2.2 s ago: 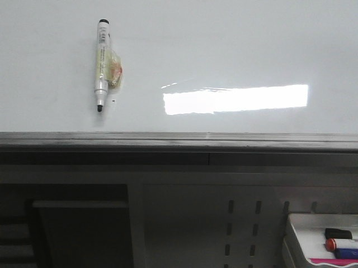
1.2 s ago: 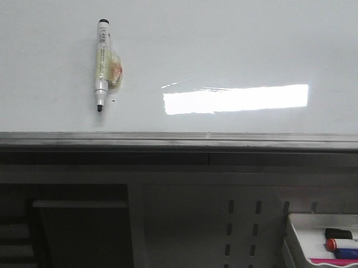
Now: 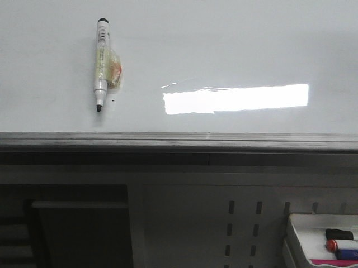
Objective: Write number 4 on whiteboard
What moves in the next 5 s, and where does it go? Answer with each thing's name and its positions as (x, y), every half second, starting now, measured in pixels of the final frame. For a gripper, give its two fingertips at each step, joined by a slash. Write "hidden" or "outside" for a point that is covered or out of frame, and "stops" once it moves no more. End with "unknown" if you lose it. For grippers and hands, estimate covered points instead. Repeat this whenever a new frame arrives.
white marker with taped magnet: (105, 66) (105, 66) (115, 60) (135, 46) (126, 67) (126, 51) (126, 36) (128, 25) (134, 31) (140, 37) (224, 39)
robot's left gripper: outside/(2, 56) (104, 83)/(134, 75) (134, 102)/(143, 100) (136, 95)/(141, 98) (94, 114)/(91, 124) (92, 107)/(85, 120) (103, 84)/(98, 97) (112, 93)/(107, 106) (115, 96)/(110, 109) (113, 101)/(108, 114) outside/(119, 5)
robot's right gripper: outside outside outside outside (235, 35)/(265, 17) outside (261, 8)/outside outside (163, 28)/(192, 4) (174, 22)/(184, 12) (259, 17)/(266, 12)

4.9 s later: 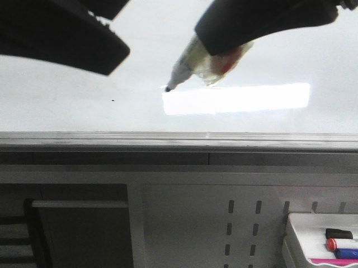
white marker with taped magnet: (218, 41) (252, 30) (227, 8) (211, 25) (210, 55) (306, 40) (247, 2) (248, 25) (228, 82) (210, 1) (159, 2)
robot's left gripper: (136, 7)/(138, 48) outside outside outside outside outside outside outside outside outside outside
robot's right gripper: (243, 23)/(251, 17) (274, 19)/(282, 15) (255, 1)/outside (222, 27)/(230, 25) (234, 43)/(242, 41) (338, 42)/(346, 39) outside (274, 11)/(283, 10) (249, 82)/(257, 79) outside outside

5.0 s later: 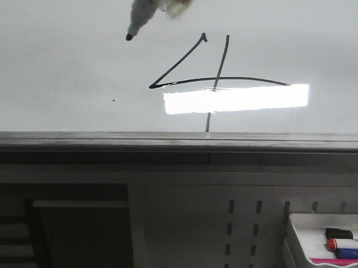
white marker with taped magnet: (159, 2) (155, 3) (143, 4) (125, 4) (94, 2) (93, 5) (99, 9) (107, 11) (127, 4) (138, 5) (139, 6)
robot's left gripper: outside outside outside outside outside (165, 5)/(167, 11) outside/(176, 12) (172, 9)/(175, 14) (170, 15)/(174, 25) (172, 8)/(175, 17) (161, 21)/(160, 30)

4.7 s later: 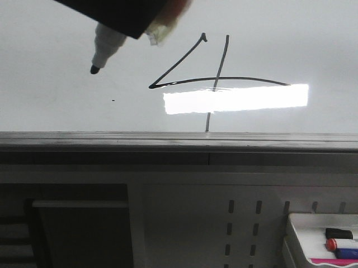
white marker with taped magnet: (141, 6) (138, 6) (139, 6) (143, 6) (146, 5) (148, 5) (148, 5) (149, 5) (153, 4) (143, 4) (129, 13)
robot's left gripper: (170, 10)/(172, 19) (158, 21)/(157, 30) (158, 21)/(156, 31) (149, 28)/(146, 49) (142, 20)/(143, 32) (151, 23)/(154, 30) (155, 37)/(158, 43) (154, 39)/(155, 44) (162, 25)/(164, 28) (157, 25)/(164, 25) (146, 44)/(154, 43)

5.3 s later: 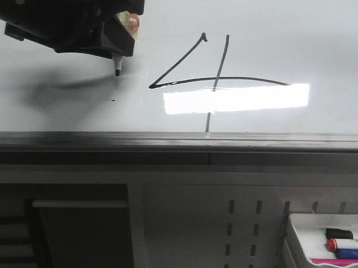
white marker with taped magnet: (122, 22) (114, 56) (115, 55) (108, 44) (106, 41) (107, 43) (108, 46) stops
robot's left gripper: (129, 51)/(137, 50) (123, 86)/(130, 85) (123, 84)/(130, 83) (117, 72)/(124, 70) (116, 72)/(123, 70) (113, 72)/(126, 69) (108, 71)/(134, 64) outside outside stops

